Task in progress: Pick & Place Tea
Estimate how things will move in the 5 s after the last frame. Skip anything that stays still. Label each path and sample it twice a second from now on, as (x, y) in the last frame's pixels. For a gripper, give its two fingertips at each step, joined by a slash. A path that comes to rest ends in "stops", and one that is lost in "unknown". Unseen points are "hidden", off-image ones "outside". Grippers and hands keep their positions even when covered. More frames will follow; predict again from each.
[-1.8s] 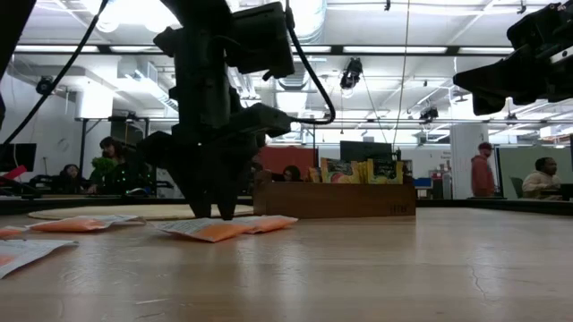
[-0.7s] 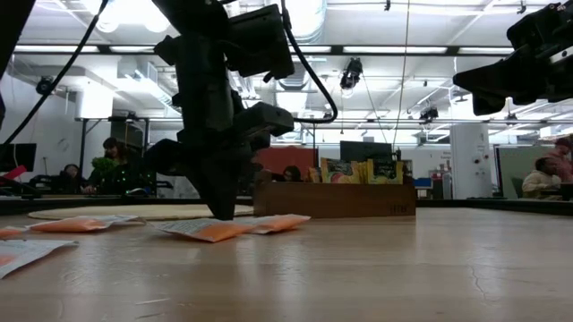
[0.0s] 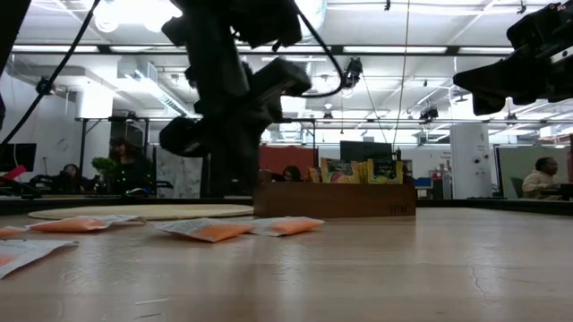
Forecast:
orange and white tea packet: (285, 225) (285, 225) (285, 225) (285, 225) (285, 225) (288, 225) (294, 225) stops
robot's left gripper: (257, 185)/(257, 185) (266, 175)/(277, 167) (256, 171)/(276, 156) (255, 188)/(275, 177) (246, 218)/(266, 214) (245, 231)/(265, 230) (259, 234)/(260, 234) (265, 216)/(265, 216) (243, 191)/(243, 191) (254, 158)/(254, 158) (277, 147)/(277, 147)

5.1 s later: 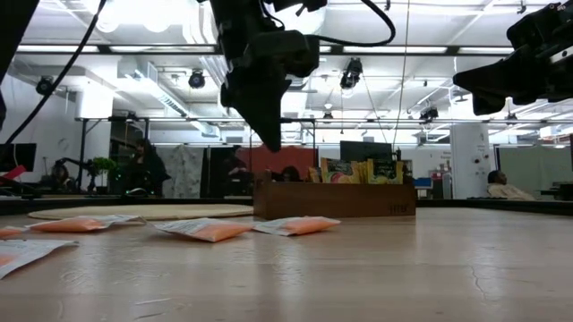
robot's left gripper: (277, 147)/(277, 147) (284, 145)/(291, 142) (278, 146)/(293, 142) (274, 152)/(285, 147) (258, 164)/(268, 159) (262, 156)/(275, 139) (251, 180)/(260, 164) (261, 181)/(245, 180) (278, 166)/(259, 168) (288, 153)/(269, 155) (282, 156)/(256, 158)

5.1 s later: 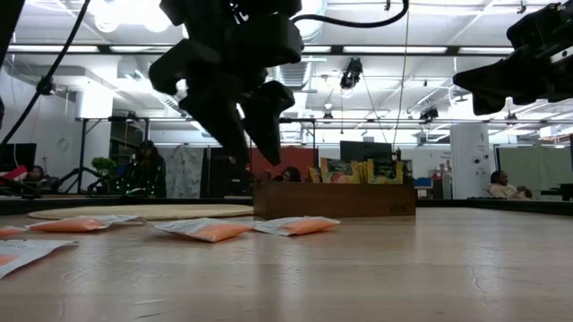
orange and white tea packet: (296, 225) (296, 225) (296, 225) (295, 222) (285, 216) (279, 197) (296, 139) (299, 155) (294, 163) (290, 172) (290, 176)
robot's left gripper: (278, 158)/(246, 161) (285, 177)/(245, 189) (292, 209)/(249, 220) (288, 217)/(248, 228) (271, 223)/(259, 226) (269, 200)/(269, 200) (297, 125)/(297, 125) (287, 151)/(287, 151) (281, 160)/(281, 160) (278, 161)/(273, 165) (271, 160)/(265, 164)

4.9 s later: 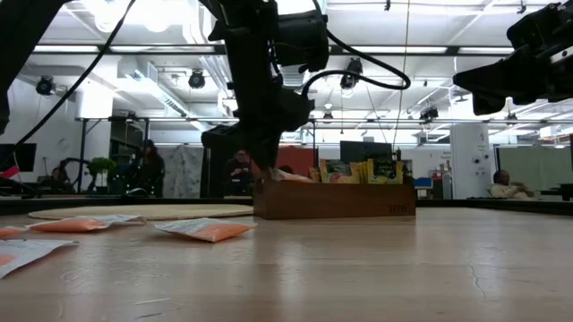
robot's left gripper: (271, 162)/(266, 166) (270, 143)/(264, 146) (293, 129)/(293, 129) (298, 155)/(298, 155) (297, 165)/(297, 165) (281, 181)/(281, 181) (293, 171)/(293, 171) (295, 170)/(295, 170) (289, 168)/(289, 168) (292, 147)/(292, 147) (281, 111)/(281, 111)

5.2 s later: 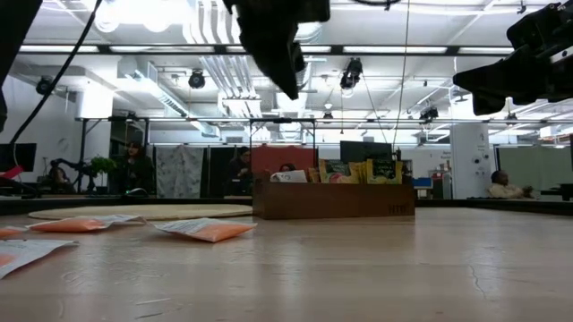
orange and white tea packet: (206, 230) (206, 230) (206, 230) (206, 230) (206, 230) (206, 230) (206, 230) (207, 230) (208, 230) (216, 215) (235, 179)
robot's left gripper: (293, 96)/(292, 95) (281, 103)/(273, 86) (215, 123)/(218, 101) (149, 147)/(166, 127) (135, 168)/(157, 137) (131, 201)/(154, 172) (136, 206)/(161, 173) (138, 226)/(166, 194) (145, 226)/(171, 196) (151, 227)/(152, 226) (188, 170)/(188, 170)

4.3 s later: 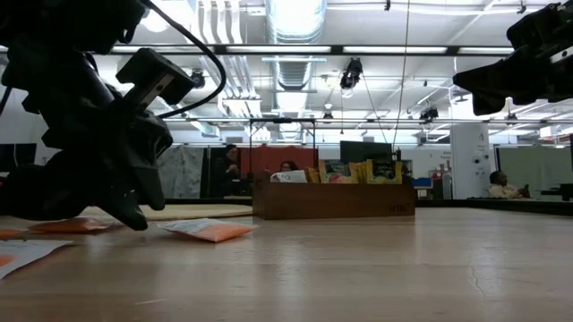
orange and white tea packet: (209, 230) (227, 193) (246, 157) (264, 129) (274, 135) (285, 141) (287, 153) (285, 169) (286, 176) (288, 183) (288, 184)
orange and white tea packet: (81, 224) (86, 224) (91, 224) stops
robot's left gripper: (148, 220)/(162, 205) (161, 218)/(161, 217) (219, 111)/(219, 111) (238, 91)/(238, 91) (248, 96)/(248, 96) (269, 110)/(269, 110) (269, 131)/(269, 131) (269, 147)/(269, 147) (274, 149)/(274, 149) (270, 152)/(277, 147) (243, 104)/(247, 95)

